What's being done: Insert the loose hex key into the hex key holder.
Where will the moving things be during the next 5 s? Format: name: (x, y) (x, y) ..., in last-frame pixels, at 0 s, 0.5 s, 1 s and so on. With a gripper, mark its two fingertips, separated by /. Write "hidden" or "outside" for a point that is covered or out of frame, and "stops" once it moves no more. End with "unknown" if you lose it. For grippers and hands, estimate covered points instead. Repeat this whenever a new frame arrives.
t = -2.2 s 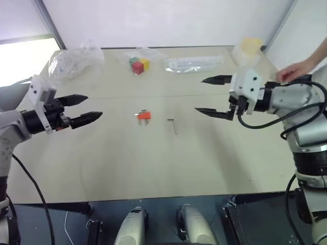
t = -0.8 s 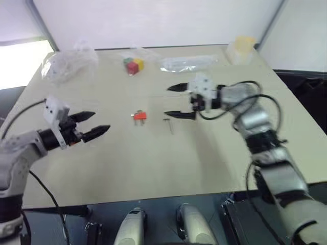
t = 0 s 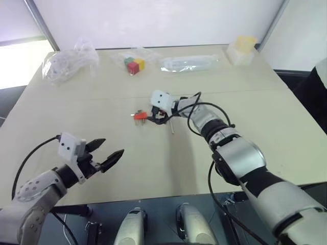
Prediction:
orange hex key holder with keys: (139, 117) (139, 117) (139, 117) (138, 118) (138, 118) (138, 118) (135, 118) (134, 118) stops
left gripper: (106, 139)/(124, 150) (108, 139)/(126, 149) (110, 139)/(128, 149) (112, 139)/(130, 150) (113, 140)/(131, 151) (114, 140)/(131, 151) (114, 139)/(132, 150) (114, 139)/(132, 150) (115, 140)/(133, 151) stops
right gripper: (153, 104)/(146, 118) (151, 105)/(144, 119) (150, 109)/(143, 122) (146, 112)/(138, 125) (146, 112)/(138, 125) (145, 113)/(138, 124) (143, 114)/(137, 124) (141, 114)/(135, 124) (138, 113)/(133, 125) (136, 112)/(130, 125) (135, 112)/(128, 127)

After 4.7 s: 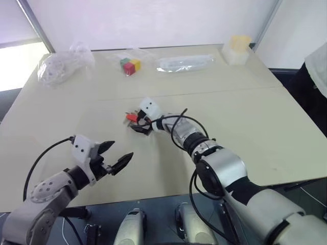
orange hex key holder with keys: (132, 118) (131, 118) (131, 118) (131, 118) (129, 119) (129, 119) (128, 117) (126, 105) (124, 93) (121, 109) (119, 126)
left gripper: (115, 141)/(134, 152) (113, 143)/(132, 153) (110, 143)/(130, 153) (108, 143)/(128, 153) (109, 143)/(128, 152) (110, 141)/(130, 152) (112, 141)/(132, 151) (114, 134)/(133, 145) (117, 127)/(135, 139) (123, 119)/(137, 133) (128, 112)/(139, 129)
right gripper: (135, 111)/(129, 126) (135, 113)/(128, 128) (134, 114)/(126, 129) (133, 114)/(126, 129) (133, 115)/(127, 128) (134, 117)/(128, 125) (132, 113)/(127, 121) (131, 101)/(128, 110) (130, 88)/(129, 98) (126, 102)/(128, 112) (123, 117)/(126, 127)

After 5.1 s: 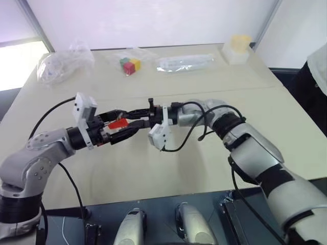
orange hex key holder with keys: (119, 125) (127, 105) (127, 108) (128, 105) (127, 104) (125, 101) (128, 100) stops
left gripper: (127, 111)/(139, 128) (118, 107)/(131, 121) (121, 100)/(132, 112) (123, 98)/(132, 109) (125, 95)/(131, 101) (123, 95)/(132, 101) (125, 93)/(131, 99) (126, 94)/(131, 98) (126, 94)/(128, 96) stops
right gripper: (122, 116)/(126, 125) (130, 97)/(135, 108) (130, 99)/(134, 111) (131, 95)/(135, 108) (130, 94)/(134, 107) (129, 91)/(133, 105) (131, 90)/(134, 104) stops

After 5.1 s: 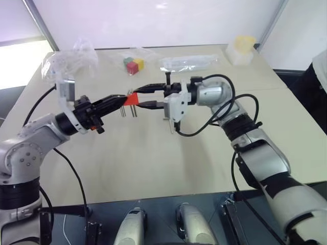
orange hex key holder with keys: (130, 101) (129, 99) (129, 96) (129, 97) (130, 98) (130, 98) (128, 99) (123, 101) stops
metal L-shaped hex key: (170, 125) (170, 125) (170, 125) (170, 125) (170, 125) (170, 125) (170, 125) (171, 125) (171, 125) (169, 118) (164, 105)
left gripper: (126, 95)/(128, 97) (127, 95)/(130, 99) (127, 95)/(133, 100) (127, 93)/(133, 97) (129, 94)/(132, 96) (128, 95)/(132, 97) (126, 96)/(129, 99) (122, 98)/(125, 101) (121, 101)/(124, 103) stops
right gripper: (132, 91)/(136, 105) (133, 89)/(136, 103) (133, 87)/(136, 100) (133, 87)/(135, 101) (133, 89)/(135, 103) (133, 84)/(137, 107) (139, 84)/(143, 112) (148, 92)/(149, 112) (155, 100)/(161, 121) (158, 100)/(163, 117) (159, 98)/(159, 105)

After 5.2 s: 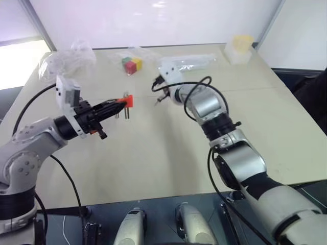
orange hex key holder with keys: (125, 103) (131, 95) (134, 91) (135, 93) (135, 95) (133, 95) stops
metal L-shaped hex key: (161, 99) (146, 70) (134, 61) (134, 67) (135, 72) (135, 72) (136, 73) (136, 73) (136, 75) stops
left gripper: (124, 100)/(127, 103) (129, 93)/(132, 95) (133, 88)/(136, 90) (134, 90)/(137, 92) (134, 92)/(137, 94) (132, 92)/(135, 94) stops
right gripper: (159, 97)/(158, 100) (148, 58)/(146, 62) (136, 43)/(133, 48) (134, 51)/(132, 56) (133, 56)/(132, 61) (134, 56)/(133, 61) (134, 57)/(135, 62) (134, 58)/(135, 63) (134, 59)/(135, 64) stops

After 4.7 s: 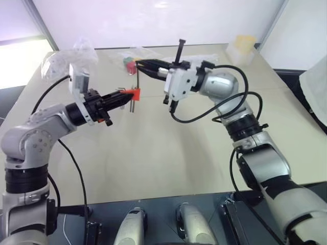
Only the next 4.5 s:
orange hex key holder with keys: (131, 95) (131, 96) (131, 96) (132, 95) (133, 91) (131, 86) (124, 87) (114, 116) (109, 136) (104, 138)
metal L-shaped hex key: (138, 76) (138, 76) (138, 76) (144, 76) (143, 75) (138, 88) (131, 90) (120, 117) (113, 135) (109, 136)
left gripper: (131, 92)/(134, 94) (131, 93)/(134, 95) (131, 93)/(134, 95) (132, 92)/(135, 94) (133, 88)/(136, 90) (132, 82)/(135, 84) (125, 83)/(128, 85) (114, 112)/(117, 114) (110, 132)/(113, 134) (108, 134)/(111, 136)
right gripper: (135, 61)/(136, 66) (135, 61)/(136, 66) (135, 61)/(136, 66) (136, 57)/(135, 77) (134, 53)/(132, 75) (131, 47)/(130, 72) (145, 66)/(142, 87) (153, 75)/(148, 92) (153, 80)/(148, 97) (153, 83)/(148, 100)

